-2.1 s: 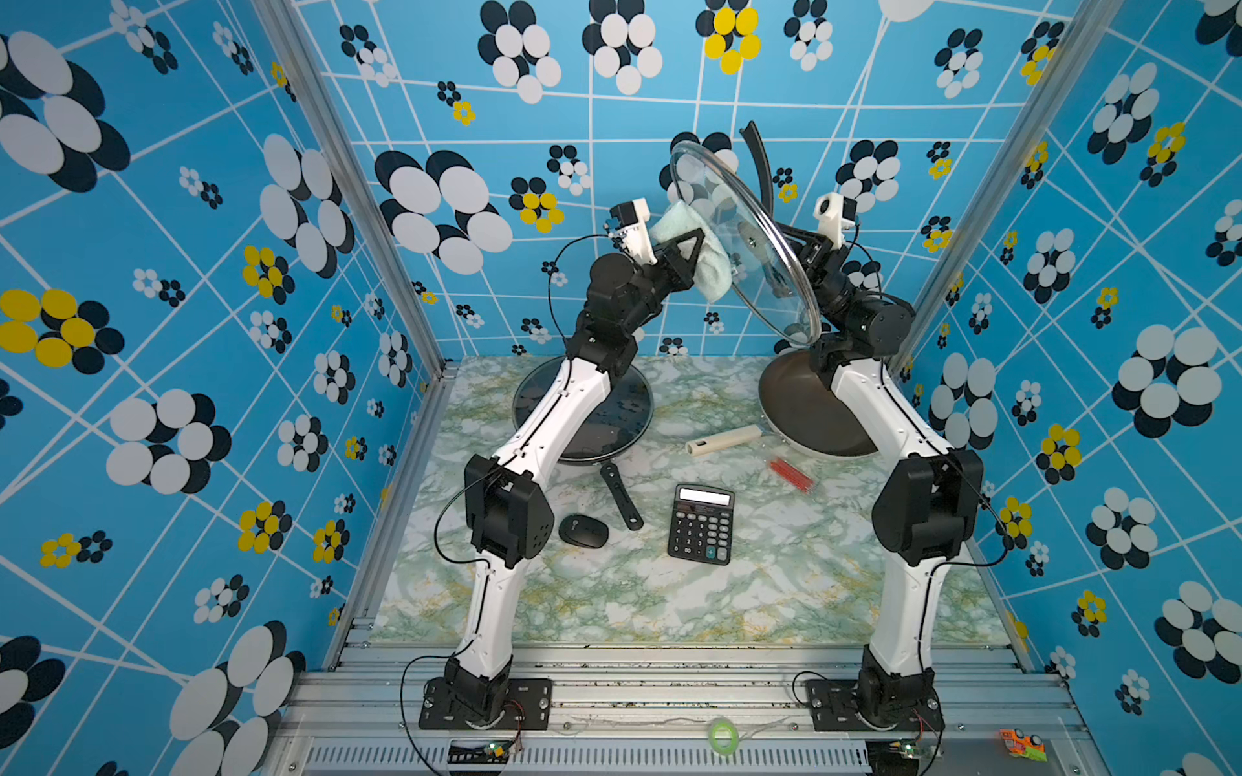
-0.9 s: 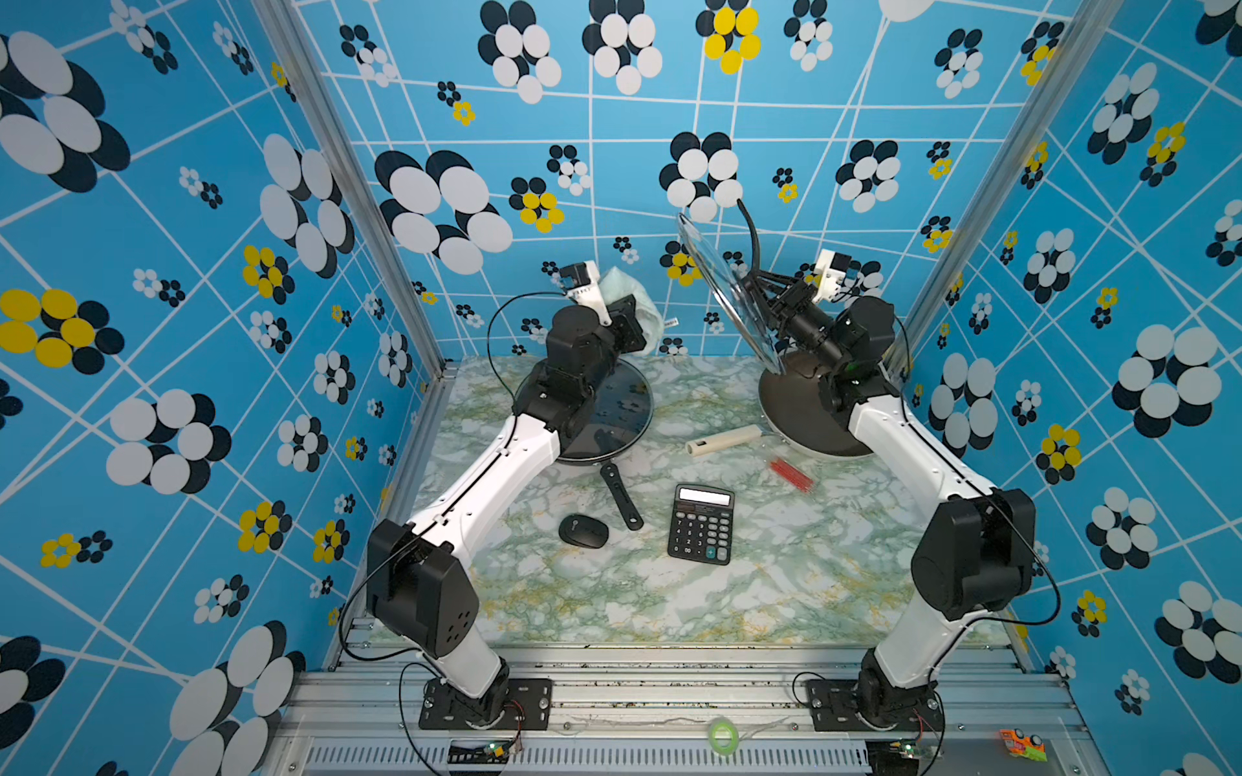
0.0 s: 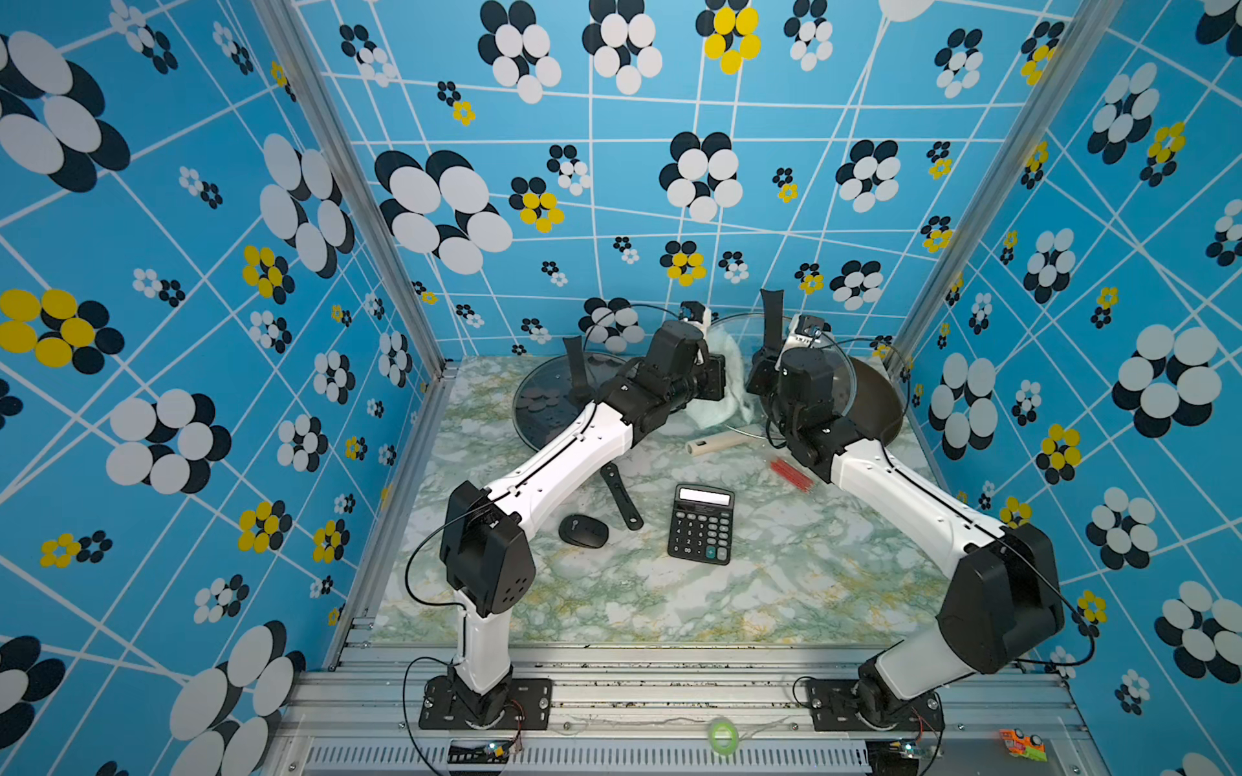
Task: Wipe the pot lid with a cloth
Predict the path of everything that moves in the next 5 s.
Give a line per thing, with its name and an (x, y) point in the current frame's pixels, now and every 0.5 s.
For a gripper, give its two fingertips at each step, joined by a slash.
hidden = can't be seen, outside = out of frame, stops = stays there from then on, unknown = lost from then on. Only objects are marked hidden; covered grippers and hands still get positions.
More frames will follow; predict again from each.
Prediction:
glass lid of the brown pan: (780, 378) (813, 377) (822, 391) (832, 395) stops
pale green cloth: (718, 382) (674, 365) (673, 358) (677, 356) (677, 354) (677, 353) (677, 353) (677, 353) (677, 353) (670, 360) (658, 370)
robot's left gripper: (715, 365)/(718, 365) (658, 356)/(661, 356) (664, 351)/(667, 351) (670, 348)/(672, 348) (669, 348)/(672, 348) (668, 346)/(671, 346) (666, 345)/(669, 345) (666, 345)/(669, 345) (667, 345)/(669, 345) (667, 346)/(670, 346) (646, 364)/(649, 364)
robot's right gripper: (763, 347)/(778, 351) (810, 340)/(825, 343) (811, 368)/(825, 372) (850, 372)/(861, 379) (833, 373)/(844, 380) (822, 372)/(833, 378) (826, 375)/(837, 381) (828, 376)/(839, 382) (833, 380)/(844, 387) (833, 378)/(850, 388) (811, 346)/(842, 359)

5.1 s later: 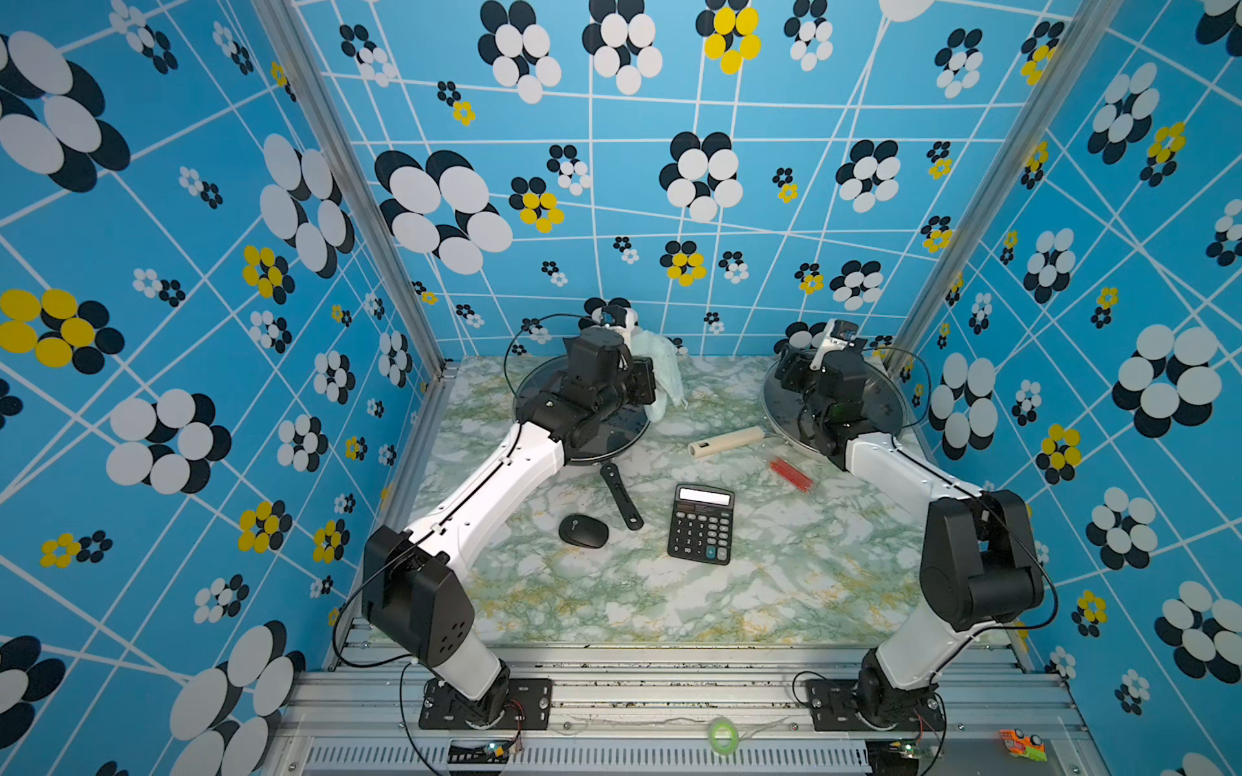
pale green cloth: (656, 372) (662, 400) (675, 409) (677, 409) (693, 404) (705, 384) (750, 382) (803, 432) (801, 488) (801, 520) (782, 520)
robot's left gripper: (647, 368)/(650, 368) (655, 398)/(657, 398) (673, 398)/(675, 399) (682, 405)/(685, 406) (610, 374)/(639, 374) (567, 369)/(597, 359) (570, 377)/(597, 371) (574, 388)/(594, 385) stops
robot's right gripper: (785, 346)/(817, 356) (709, 339)/(726, 349) (670, 381)/(685, 392) (672, 382)/(676, 385) (692, 374)/(693, 374) (703, 340)/(704, 340) (783, 316)/(784, 316) (813, 407)/(814, 407) (824, 438)/(825, 438) (791, 480)/(824, 489) (761, 510)/(807, 521)

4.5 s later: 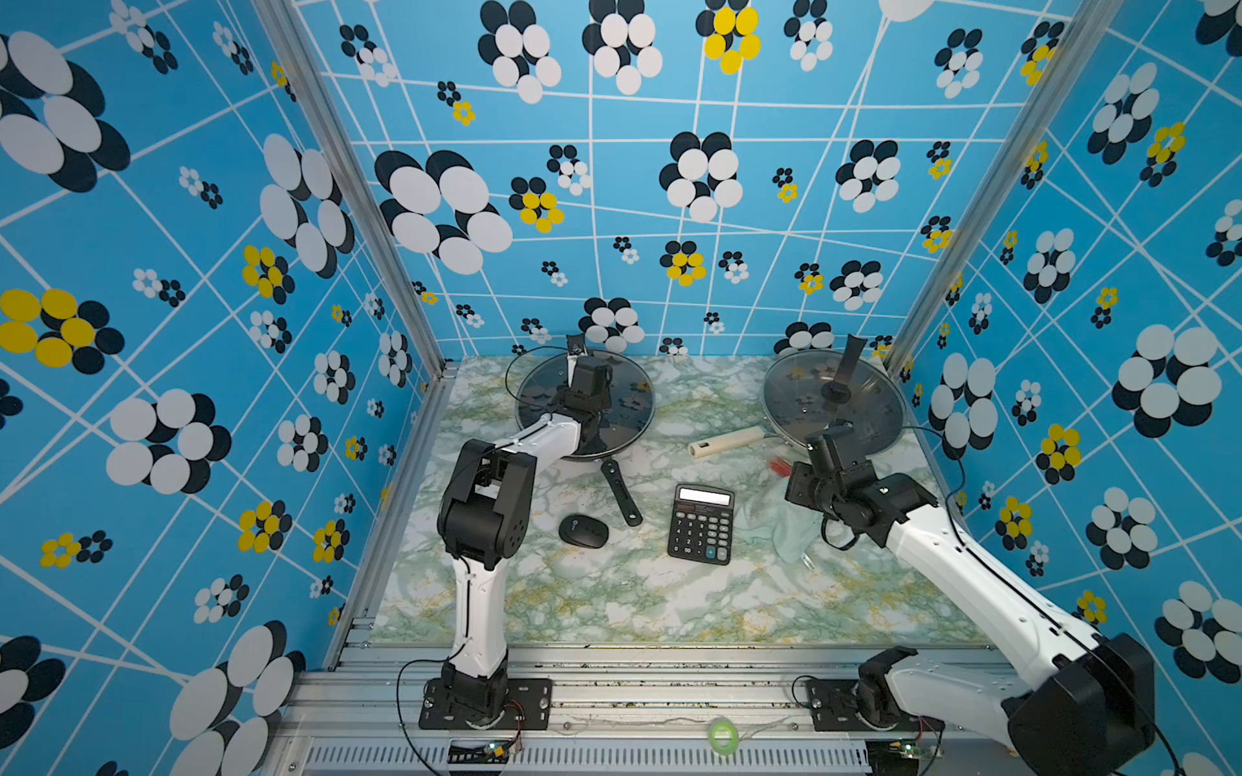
glass lid of the black pan: (586, 402) (587, 407) (588, 410) (588, 408) (588, 359) (588, 309) (612, 309) (637, 307) (644, 296) (642, 288) (641, 282)
pale green cloth: (801, 520) (782, 520) (776, 492) (778, 433) (722, 388) (665, 342) (626, 322) (646, 291) (663, 317) (656, 323) (652, 286)
robot's left gripper: (577, 384)/(591, 382) (578, 387)/(592, 386) (579, 392)/(593, 391) (576, 389)/(591, 388) (554, 350)/(567, 343) (572, 302)/(568, 288) (615, 309)/(610, 295) (635, 311)/(631, 297) (639, 287)/(634, 273) (635, 281)/(632, 268) (637, 275)/(633, 263)
robot's right gripper: (792, 480)/(824, 489) (761, 510)/(807, 521) (774, 502)/(775, 502) (789, 426)/(791, 427) (757, 376)/(758, 376) (658, 335)/(659, 335) (604, 340)/(605, 339) (628, 281)/(629, 281) (659, 307)/(660, 307) (610, 367)/(611, 367) (636, 281)/(637, 281)

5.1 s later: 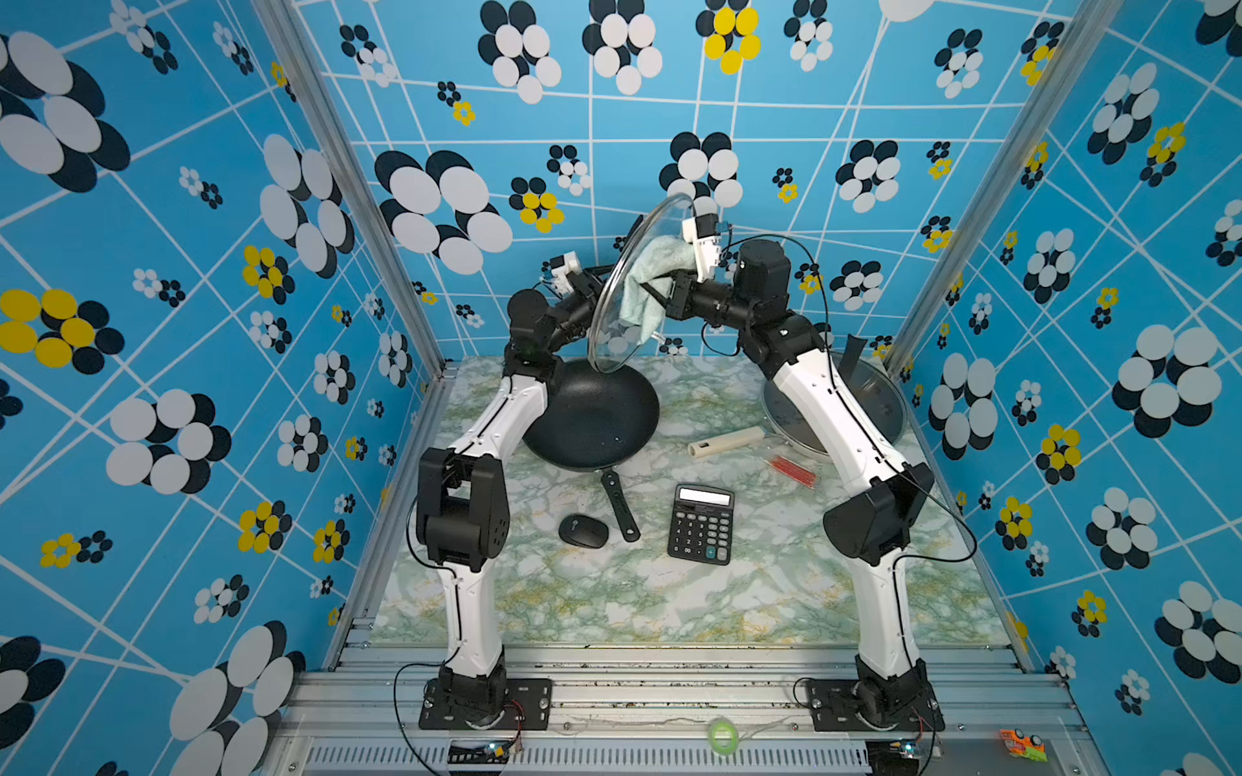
glass lid of the black pan: (640, 281) (642, 283) (649, 287) (659, 292) (669, 298) (653, 329) (645, 349) (650, 369) (675, 388) (680, 404) (684, 392)
pale green cloth: (652, 281) (641, 310) (647, 324) (663, 326) (680, 329) (753, 313) (720, 341) (690, 357) (709, 331) (738, 345) (784, 357)
robot's left gripper: (637, 275)/(633, 263) (635, 276)/(632, 264) (638, 276)/(635, 264) (660, 275)/(658, 262) (661, 276)/(660, 264) (637, 305)/(649, 299) (636, 321)/(652, 319) (640, 337)/(657, 338) (671, 357)/(687, 362) (678, 374)/(693, 381) (678, 364)/(694, 373)
robot's right gripper: (640, 279)/(641, 279) (632, 315)/(633, 315) (622, 302)/(623, 302) (675, 241)/(676, 240) (674, 300)/(675, 300) (737, 312)/(738, 312) (671, 351)/(673, 351) (698, 360)/(699, 360) (684, 330)/(685, 330) (722, 353)/(724, 353) (767, 379)/(769, 379)

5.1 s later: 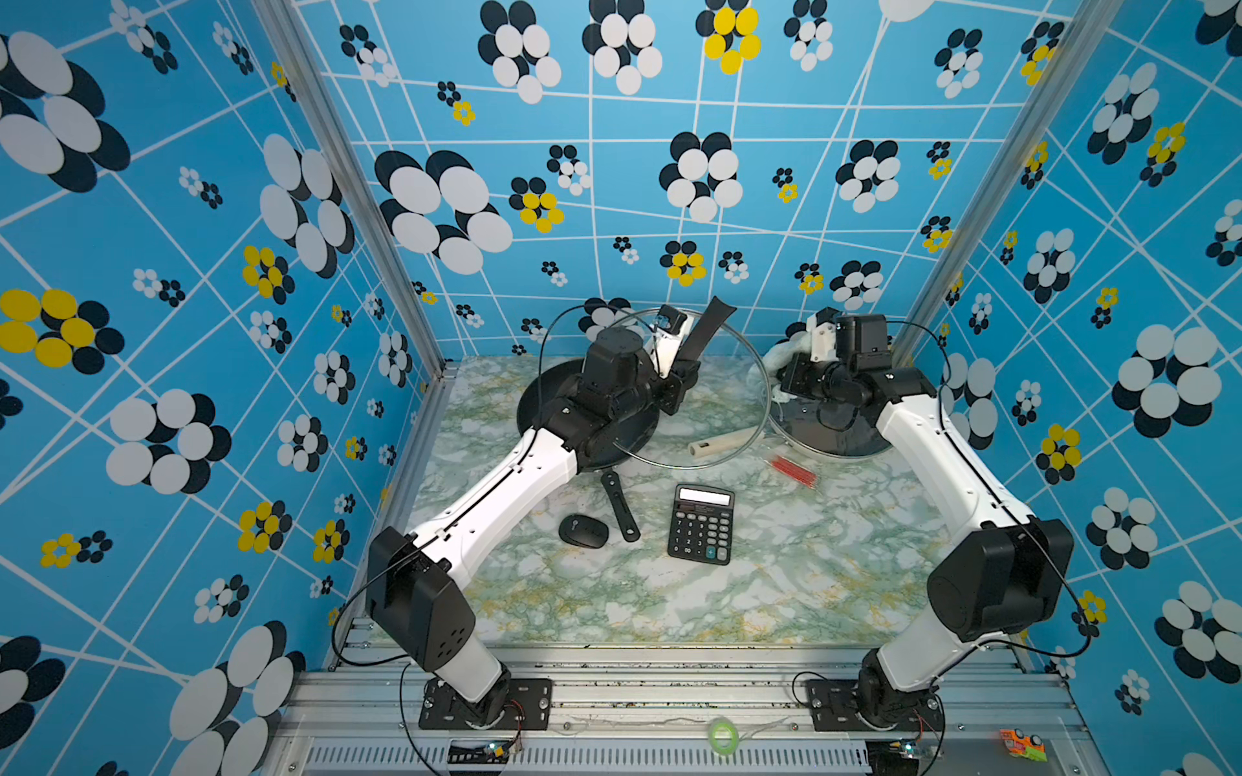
glass lid of the black pan: (685, 388) (716, 444) (715, 455) (714, 463) (694, 463) (684, 465) (689, 469) (692, 479) (702, 482) (705, 470) (702, 464)
pale green cloth: (794, 359) (765, 316) (712, 356) (698, 374) (727, 384) (716, 386) (671, 379) (636, 391) (631, 399) (690, 381) (739, 378)
robot's left gripper: (684, 356)/(699, 365) (732, 418)/(740, 434) (736, 434)/(741, 451) (738, 446)/(742, 464) (719, 450)/(724, 467) (712, 443)/(717, 460) (719, 446)/(721, 464) (716, 472)/(715, 490) stops
robot's right gripper: (778, 374)/(779, 374) (759, 308)/(760, 309) (666, 367)/(667, 367) (663, 404)/(664, 403) (723, 399)/(724, 398) (747, 415)/(749, 415) (676, 369)/(677, 369) (629, 424)/(630, 423) (632, 436)/(633, 434) (693, 381)/(694, 380) (729, 380)/(731, 379)

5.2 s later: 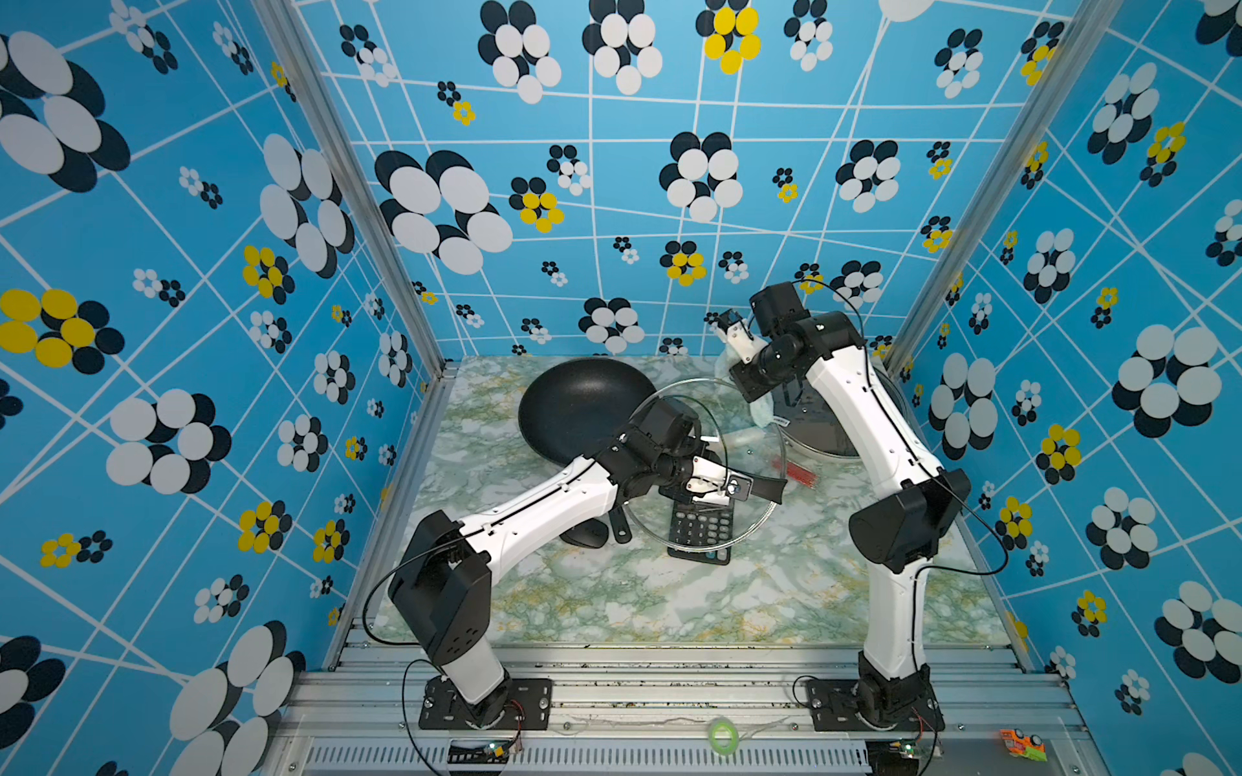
glass lid of the black pan: (702, 464) (692, 447) (681, 423) (673, 374) (680, 360) (711, 378) (696, 376) (671, 345) (654, 338) (639, 366) (642, 374)
pale green cloth: (747, 382) (756, 380) (769, 381) (788, 386) (764, 372) (778, 377) (740, 382) (709, 396) (701, 382) (720, 359) (720, 359)
robot's left gripper: (718, 462)/(714, 479) (723, 414)/(726, 432) (707, 406)/(715, 422) (683, 344)/(696, 356) (683, 321)/(697, 333) (723, 352)/(734, 366) (704, 344)/(718, 355) (661, 297)/(678, 303) (654, 320)/(669, 327) (653, 332)/(667, 343) (652, 348)/(666, 359)
robot's right gripper: (741, 384)/(742, 383) (761, 380)/(763, 379) (762, 382)/(763, 382) (782, 380)/(784, 380) (763, 365)/(764, 365) (781, 350)/(783, 350) (723, 368)/(725, 369) (668, 401)/(669, 400) (703, 382)/(704, 382) (709, 360)/(711, 360) (738, 347)/(739, 348)

